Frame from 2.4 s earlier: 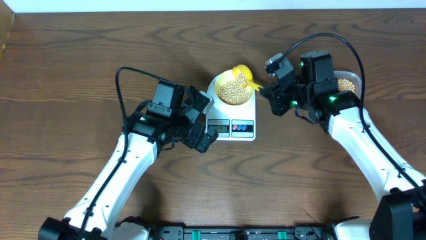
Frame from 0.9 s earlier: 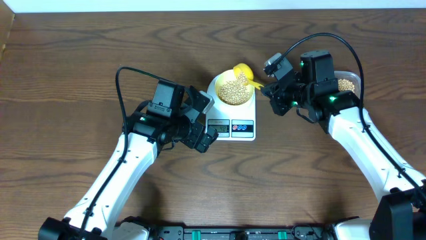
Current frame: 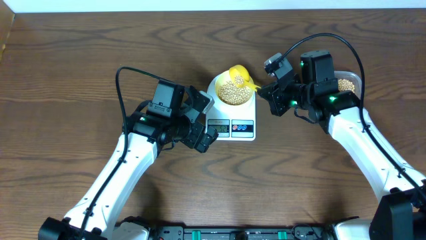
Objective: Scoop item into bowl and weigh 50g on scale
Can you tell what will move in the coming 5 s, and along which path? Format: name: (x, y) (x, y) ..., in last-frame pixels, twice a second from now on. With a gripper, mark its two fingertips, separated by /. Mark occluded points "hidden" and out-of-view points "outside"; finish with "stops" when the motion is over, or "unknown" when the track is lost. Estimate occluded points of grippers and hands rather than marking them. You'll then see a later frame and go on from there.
yellow measuring scoop: (246, 80) (246, 80) (246, 80) (246, 80) (246, 80) (246, 80) (252, 76) (286, 81) (320, 86) (340, 85) (307, 61)
robot's right gripper: (259, 91)/(259, 91) (260, 91)/(260, 91) (260, 91)/(260, 91) (260, 91)/(260, 91) (260, 91)/(260, 91) (260, 91)/(260, 91) (263, 87)/(263, 87) (289, 80)/(289, 80) (346, 98)/(346, 98) (344, 99)/(344, 99) (340, 89)/(340, 89)

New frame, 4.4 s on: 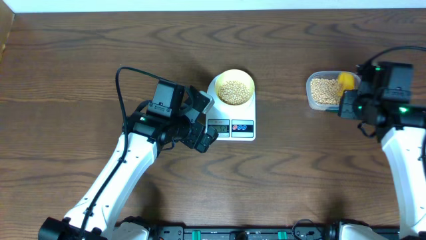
yellow measuring scoop: (347, 89) (314, 65) (281, 42) (249, 55) (238, 74) (241, 80) (242, 83) (242, 84) (243, 85) (241, 88) (239, 90)
robot's right gripper: (347, 100)/(347, 100) (341, 94)/(341, 94) (298, 39)/(298, 39) (251, 71)/(251, 71) (252, 85)/(252, 85) (253, 90)/(253, 90) (253, 93)/(253, 93) (254, 92)/(254, 92) (253, 96)/(253, 96) (252, 98)/(252, 98) (250, 100)/(250, 100)

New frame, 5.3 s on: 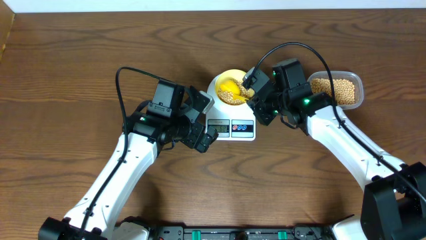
yellow measuring scoop: (238, 92) (238, 91) (239, 91) (240, 90) (242, 86) (253, 79) (277, 67) (317, 76) (348, 84) (360, 88) (345, 89)
robot's right gripper: (249, 103)/(249, 103) (248, 103)/(248, 103) (252, 101)/(252, 101) (255, 99)/(255, 99) (262, 94)/(262, 94) (267, 91)/(267, 91) (291, 80)/(291, 80) (327, 88)/(327, 88) (360, 94)/(360, 94) (365, 100)/(365, 100) (353, 97)/(353, 97)

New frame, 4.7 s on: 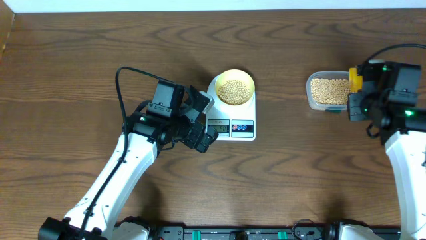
yellow measuring scoop: (356, 88) (337, 90) (341, 89) hidden (345, 103) stops
robot's right gripper: (359, 97)/(359, 97) (342, 99)/(342, 99) (342, 97)/(342, 97) (331, 100)/(343, 107) (336, 105)/(366, 122) (347, 90)/(381, 105) (350, 91)/(387, 101) (349, 95)/(387, 104) stops

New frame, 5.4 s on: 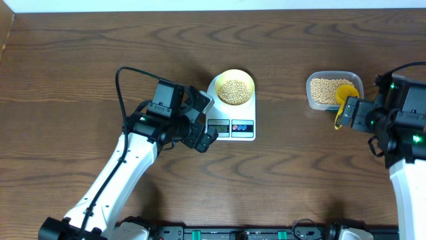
robot's right gripper: (346, 104)/(385, 112) (328, 114)/(369, 114) (316, 122)/(354, 121) (312, 130)/(349, 128) (311, 134)/(347, 131) (313, 134)/(349, 132) (322, 133)/(360, 133) stops

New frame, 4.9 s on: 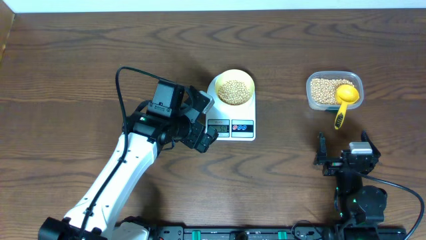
robot's left gripper: (192, 118)/(217, 136) (192, 118)/(217, 136) (192, 118)/(217, 136) (192, 118)/(217, 136) (192, 118)/(217, 136) (192, 118)/(217, 136) (192, 122)/(216, 139) (173, 87)/(202, 103) (120, 72)/(157, 75) (96, 90)/(137, 88) (98, 115)/(136, 110)

